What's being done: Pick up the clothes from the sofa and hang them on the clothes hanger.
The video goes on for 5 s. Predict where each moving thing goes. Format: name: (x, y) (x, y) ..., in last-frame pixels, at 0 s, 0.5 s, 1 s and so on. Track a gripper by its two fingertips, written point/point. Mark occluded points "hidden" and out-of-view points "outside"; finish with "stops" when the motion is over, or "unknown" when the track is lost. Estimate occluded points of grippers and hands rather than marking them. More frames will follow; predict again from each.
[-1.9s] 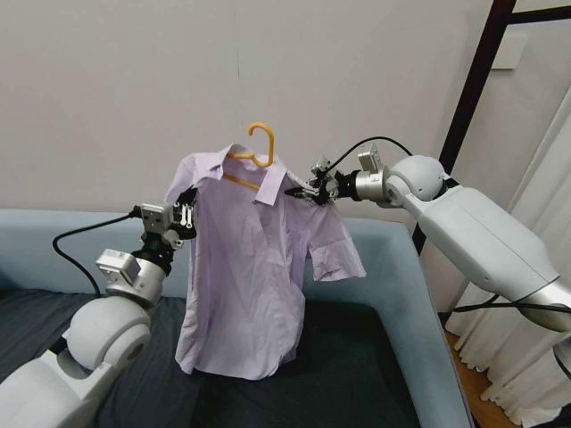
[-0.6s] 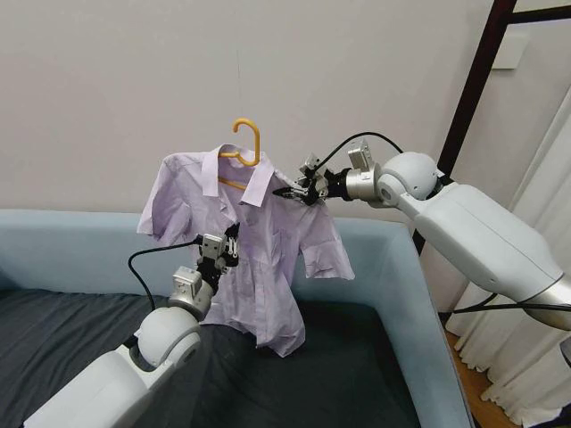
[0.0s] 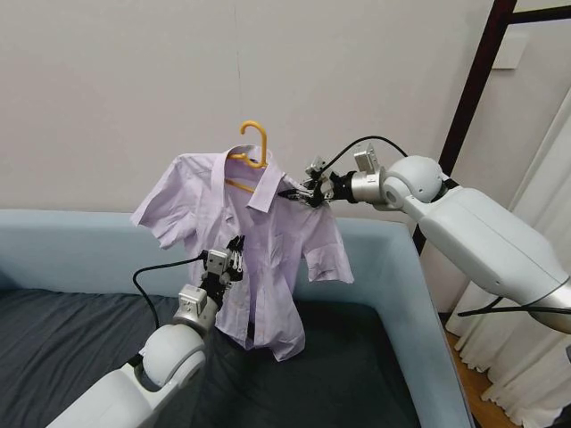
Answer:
lavender shirt: (250, 243) (300, 233) (367, 221) (434, 210) (477, 193) (485, 200) (496, 237) (503, 230) (511, 223) (508, 203) (502, 179)
yellow hanger: (248, 171) (310, 158) (395, 137) (480, 116) (535, 95) (552, 101) hidden hidden hidden hidden hidden
robot's left gripper: (240, 236)/(243, 237) (203, 252)/(227, 255) (205, 252)/(243, 256) (201, 253)/(240, 257) (194, 248)/(234, 252) (194, 251)/(234, 254) (195, 255)/(237, 259) (166, 254)/(213, 257) (159, 251)/(207, 254) stops
robot's right gripper: (281, 192)/(281, 193) (339, 179)/(339, 180) (446, 157)/(445, 157) (515, 136)/(514, 137) (565, 117)/(564, 118) outside outside outside outside (543, 93)/(542, 93) (531, 78)/(530, 78)

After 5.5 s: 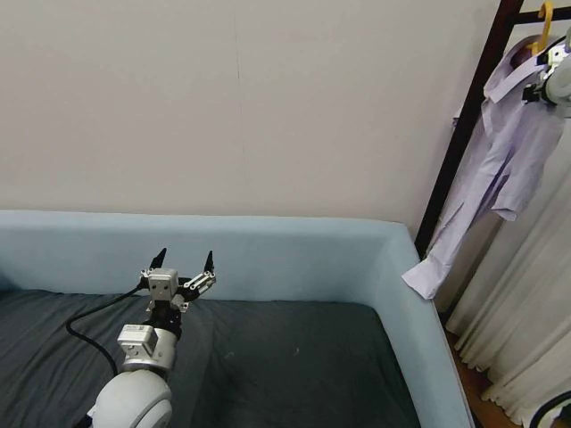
lavender shirt: (496, 155) (496, 155) (496, 155) (496, 155) (493, 157) (487, 162) (477, 170) (468, 177) stops
yellow hanger: (528, 62) (528, 61) (528, 60) (528, 59) (528, 61) (526, 63) (522, 65) (518, 67) stops
robot's left gripper: (166, 251)/(209, 253) (166, 251)/(208, 252) (166, 250)/(208, 251) (164, 252)/(206, 252) (169, 250)/(210, 251) (169, 251)/(210, 252) (173, 254)/(213, 255) (171, 257)/(210, 255) (165, 275)/(205, 268) (167, 290)/(206, 282) (186, 327)/(223, 318)
robot's right gripper: (542, 89)/(540, 89) (541, 72)/(540, 72) (537, 84)/(536, 84) (532, 93)/(532, 93) (534, 92)/(531, 92) (542, 85)/(513, 86) (552, 72)/(500, 78) (502, 36)/(453, 45) (398, 173)/(366, 181) (406, 240)/(374, 249) (426, 299)/(391, 303)

